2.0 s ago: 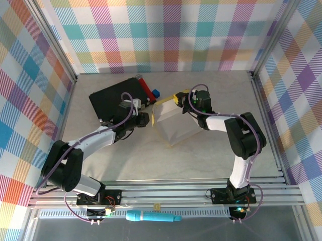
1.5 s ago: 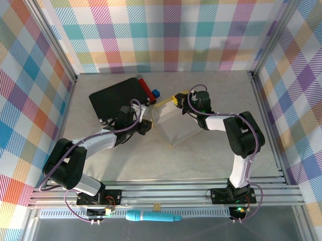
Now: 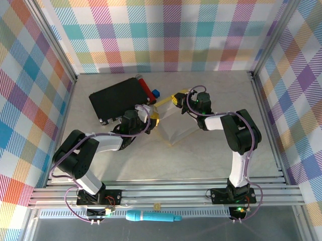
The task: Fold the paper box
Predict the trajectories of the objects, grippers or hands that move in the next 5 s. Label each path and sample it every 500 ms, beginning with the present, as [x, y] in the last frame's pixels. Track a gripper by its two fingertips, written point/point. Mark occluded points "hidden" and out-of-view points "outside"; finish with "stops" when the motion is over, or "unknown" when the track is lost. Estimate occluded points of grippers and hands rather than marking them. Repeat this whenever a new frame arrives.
yellow and white paper box: [177, 116] [176, 115] [174, 115] [172, 114] [171, 112] [170, 111] [168, 110] [167, 108] [167, 108] [167, 108] [167, 112]
robot's left gripper: [153, 117]/[156, 119] [152, 116]/[156, 118] [150, 116]/[155, 117] [148, 114]/[152, 114] [147, 111]/[152, 111] [147, 110]/[149, 110] [146, 108]/[149, 108] [146, 106]/[149, 105] [146, 105]/[146, 105] stops
robot's right gripper: [172, 96]/[172, 96] [171, 95]/[171, 96] [168, 96]/[168, 97] [166, 96]/[166, 96] [166, 95]/[166, 95] [166, 94]/[166, 94] [164, 92]/[164, 92] [164, 91]/[164, 91] [164, 90]/[164, 90] [165, 89]/[165, 91] [167, 93]/[168, 100]

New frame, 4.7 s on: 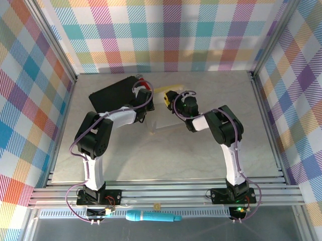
yellow and white paper box: [167, 107] [168, 115] [169, 122] [171, 128] [171, 128] [168, 137] [166, 138] [166, 135] [167, 132] [168, 131] [170, 132]
robot's left gripper: [146, 102]/[146, 102] [146, 105]/[146, 105] [147, 115]/[147, 115] [146, 122]/[146, 122] [145, 123]/[145, 123] [142, 132]/[142, 132] [140, 133]/[140, 133] [142, 134]/[142, 134] [142, 135]/[144, 135] [143, 135]/[144, 135] [145, 135]/[148, 134]
robot's right gripper: [165, 93]/[165, 97] [172, 92]/[172, 99] [188, 91]/[190, 101] [191, 102]/[194, 112] [191, 104]/[195, 115] [188, 103]/[195, 112] [183, 111]/[189, 117] stops

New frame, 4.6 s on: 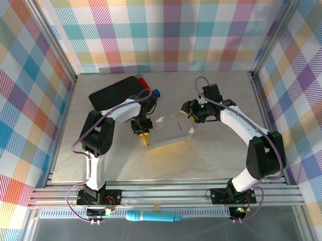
yellow and white paper box: [168, 131] [170, 132] [168, 130] [164, 128] [164, 125] [165, 123] stops
robot's left gripper: [143, 135]/[145, 135] [146, 134]/[147, 134] [145, 132]/[145, 132] [139, 112]/[139, 112] [143, 109]/[143, 109] [144, 108]/[144, 108] stops
robot's right gripper: [182, 111]/[188, 117] [182, 111]/[188, 117] [182, 110]/[188, 115] [189, 99]/[193, 106] [184, 90]/[188, 97] [181, 89]/[185, 95] [180, 92]/[183, 98] [180, 97]/[182, 100] [183, 99]/[183, 100] [189, 107]/[192, 112] [180, 120]/[183, 123]

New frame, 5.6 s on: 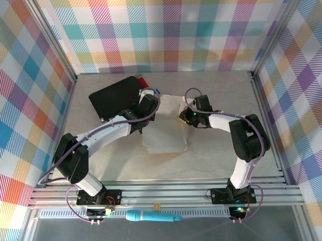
yellow and white paper box: [165, 123] [162, 123] [156, 125] [158, 124] [165, 115] [168, 101] [171, 101] [168, 102] stops
robot's left gripper: [145, 107]/[145, 107] [144, 105]/[144, 105] [143, 105]/[143, 105] [142, 106]/[142, 106] [145, 101]/[145, 101] [142, 88]/[142, 88] [145, 88]/[145, 88] stops
robot's right gripper: [180, 117]/[181, 119] [176, 118]/[176, 119] [169, 123]/[169, 123] [164, 124]/[170, 123] [202, 82]/[207, 85] [209, 79]/[210, 82] [199, 83]/[199, 85] [195, 85]/[195, 87] [192, 85]/[192, 87] [190, 85]/[191, 86] [188, 87]/[192, 86]

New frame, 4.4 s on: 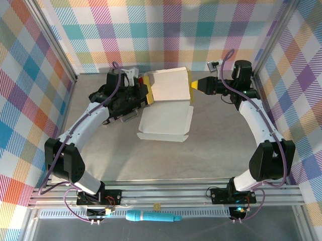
yellow and white paper box: [167, 102] [168, 103] [168, 103] [168, 103] [172, 104] [174, 104] [175, 107] [175, 108] [173, 108] [171, 110] [171, 110]
robot's left gripper: [148, 89]/[148, 89] [148, 88]/[148, 88] [148, 88]/[148, 88] [148, 90]/[148, 90] [150, 91]/[150, 91] [151, 92]/[151, 92] [150, 95]/[150, 95] [148, 95]/[148, 95] [148, 94]/[148, 94] [147, 95]/[147, 95] [147, 96]/[147, 96]
robot's right gripper: [191, 85]/[191, 86] [188, 86]/[191, 86] [186, 87]/[190, 86] [187, 86]/[190, 85] [192, 88]/[193, 87] [192, 87]/[193, 87] [194, 90]/[194, 90] [192, 87]/[193, 86] [190, 90]/[191, 90] [188, 94]/[190, 94] [189, 97]/[190, 97]

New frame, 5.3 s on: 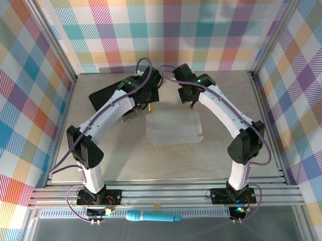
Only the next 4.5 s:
yellow and white paper box: [173, 110] [173, 110] [169, 114] [170, 121] [171, 129] [172, 131] [173, 132] stops
robot's left gripper: [148, 96]/[148, 96] [148, 95]/[148, 95] [145, 98]/[145, 98] [149, 112]/[149, 112] [151, 120]/[151, 120] [153, 124]/[154, 124] [154, 126]/[155, 126] [153, 127]/[154, 127] [150, 126]/[151, 125] [149, 125]/[149, 125]
robot's right gripper: [191, 94]/[192, 94] [192, 91]/[192, 90] [187, 93]/[188, 93] [187, 105]/[187, 105] [187, 110]/[187, 109] [187, 112]/[187, 112] [186, 112]/[187, 112] [186, 112]/[187, 112] [186, 113]/[186, 113] [184, 117]/[187, 116]

